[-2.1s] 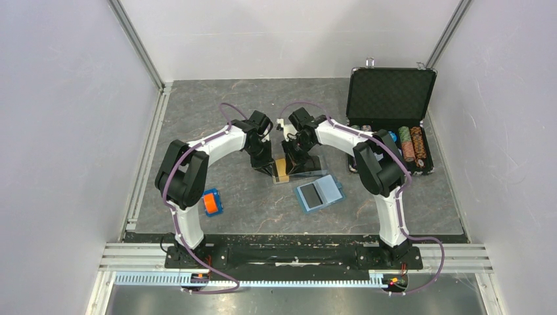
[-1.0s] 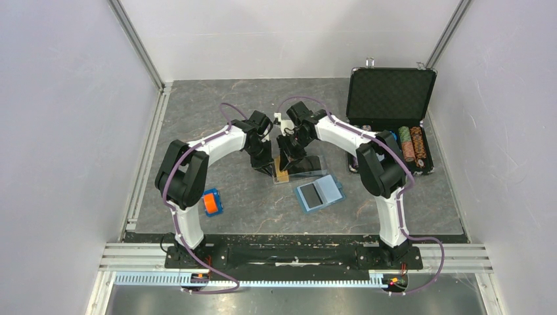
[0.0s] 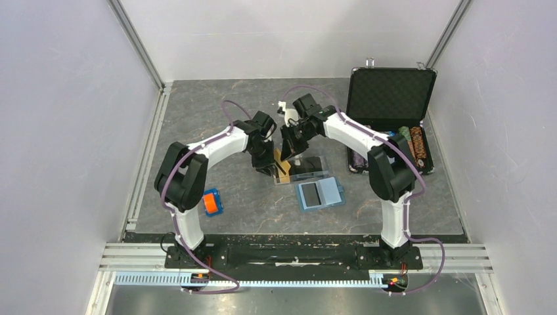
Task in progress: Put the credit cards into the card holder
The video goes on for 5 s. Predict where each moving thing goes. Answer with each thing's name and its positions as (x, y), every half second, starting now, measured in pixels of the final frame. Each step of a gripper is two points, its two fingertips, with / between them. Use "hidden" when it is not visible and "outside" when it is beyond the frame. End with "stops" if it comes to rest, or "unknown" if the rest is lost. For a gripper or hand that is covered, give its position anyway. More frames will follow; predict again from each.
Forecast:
orange card with black stripe: (282, 162) (292, 162) (294, 163) (294, 164) (295, 147) (295, 146) (296, 146) (297, 146) (299, 145) (302, 147) (305, 148)
orange card with black stripe: (282, 162) (292, 162) (294, 163) (294, 164) (295, 147) (294, 146) (295, 146) (297, 146) (298, 145) (301, 147) (305, 148)
robot's left gripper: (271, 174)/(275, 173) (277, 154)/(286, 152) (279, 160)/(288, 158) (274, 160)/(281, 156) (289, 154)/(292, 150) (287, 161)/(291, 157) (295, 159)/(296, 159) (294, 160)/(294, 160) (293, 157)/(293, 157) (286, 157)/(286, 157) (281, 160)/(283, 158)
robot's right gripper: (282, 159)/(282, 159) (295, 157)/(295, 157) (295, 168)/(295, 168) (297, 161)/(297, 161) (299, 145)/(299, 145) (299, 145)/(299, 145) (300, 144)/(300, 144) (301, 145)/(301, 145) (303, 143)/(303, 143) (307, 147)/(307, 147) (310, 148)/(310, 148)

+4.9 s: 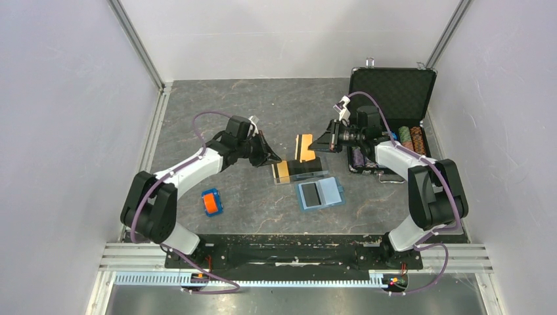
orange card with black stripe: (305, 148) (305, 149) (306, 149) (307, 149) (309, 150) (307, 154) (309, 158) (311, 161) (313, 165) (314, 164) (312, 159)
orange card with black stripe: (305, 148) (305, 149) (305, 149) (306, 149) (307, 149) (304, 149) (291, 149) (284, 155) (285, 166) stops
robot's left gripper: (281, 160)/(281, 160) (292, 163)/(296, 160) (298, 160)/(300, 158) (299, 159)/(299, 158) (301, 158)/(301, 158) (290, 154)/(290, 154) (284, 155)/(284, 155) (277, 157)/(277, 157) (277, 170)/(277, 170) (270, 173)/(277, 168) (293, 159)/(300, 155)
robot's right gripper: (310, 147)/(310, 147) (310, 148)/(310, 148) (310, 148)/(310, 148) (311, 149)/(311, 149) (312, 148)/(312, 148) (309, 153)/(309, 153) (311, 156)/(311, 156) (315, 160)/(315, 160) (317, 163)/(317, 163) (319, 163)/(319, 163) (315, 159)/(315, 159)

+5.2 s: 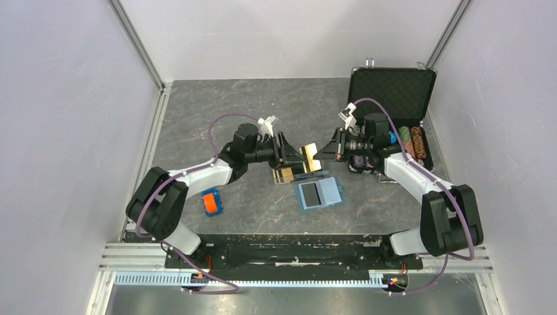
orange card with black stripe: (311, 157) (310, 157) (308, 171) (306, 184) (308, 192) (305, 193) (309, 193) (308, 195) (306, 196) (305, 194) (302, 192)
blue card holder: (319, 193) (319, 193) (319, 193) (318, 193) (315, 194) (312, 196) (311, 197) stops
robot's left gripper: (300, 162)/(305, 158) (305, 156)/(305, 156) (301, 168)/(301, 168) (305, 192)/(305, 192) (306, 194)/(306, 194) (303, 191)/(303, 191) (306, 191)/(306, 191) (305, 192)/(305, 192) (303, 195)/(303, 195) (303, 189)/(303, 189) (299, 190)/(299, 190)
robot's right gripper: (314, 157)/(314, 157) (313, 156)/(313, 156) (316, 168)/(324, 171) (334, 186)/(348, 186) (332, 195)/(340, 195) (328, 202)/(335, 202) (327, 204)/(334, 204) (327, 204)/(333, 204) (328, 199)/(339, 198) (325, 187)/(337, 186) (309, 173)/(321, 171)

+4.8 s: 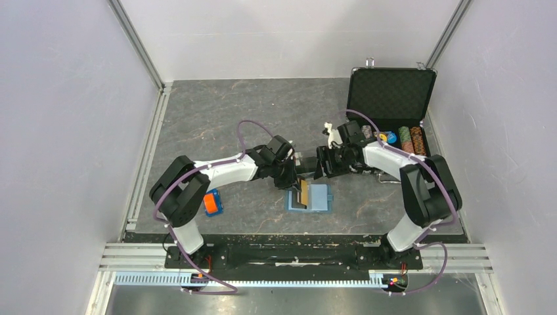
clear plastic card tray: (298, 166) (285, 164) (280, 162) stops
robot's right gripper: (315, 177)/(327, 176) (292, 164)/(304, 163) (312, 168)/(323, 167) (327, 193)/(333, 193) (329, 197)/(332, 197) (329, 201)/(333, 200) stops

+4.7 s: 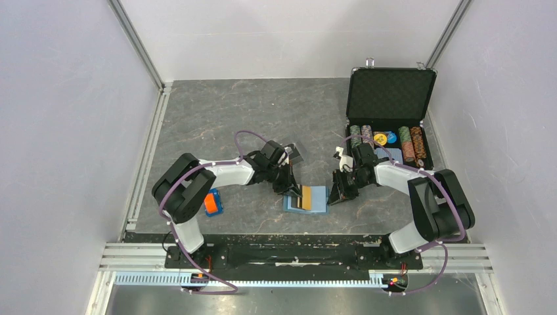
robot's left gripper: (301, 196)/(301, 196) (303, 196)/(303, 196) (299, 197)/(299, 197) (298, 197)/(298, 197) (299, 197)/(299, 197) (301, 197)/(301, 197) (304, 195)/(304, 195) (306, 197)/(306, 197) (306, 203)/(312, 202) (302, 201)/(322, 200) (301, 199)/(321, 199)

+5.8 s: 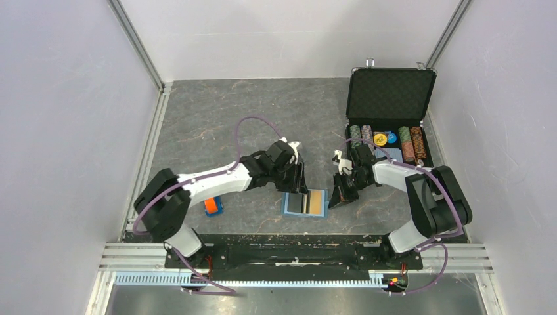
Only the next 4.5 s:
orange card with black stripe: (313, 202) (315, 201) (321, 197) (326, 190) (329, 189) stops
blue card holder: (305, 203) (306, 202) (313, 198) (317, 190) stops
robot's left gripper: (298, 191)/(307, 191) (306, 201)/(313, 202) (294, 197)/(306, 198) (290, 195)/(299, 196) (300, 193)/(309, 193) (301, 188)/(309, 187) (300, 189)/(307, 187) (301, 185)/(309, 183) (305, 187)/(313, 186) (311, 186)/(311, 186)
robot's right gripper: (330, 206)/(330, 206) (330, 206)/(330, 206) (335, 203)/(335, 203) (339, 190)/(339, 190) (338, 194)/(352, 192) (326, 185)/(329, 184) (319, 191)/(319, 191) stops

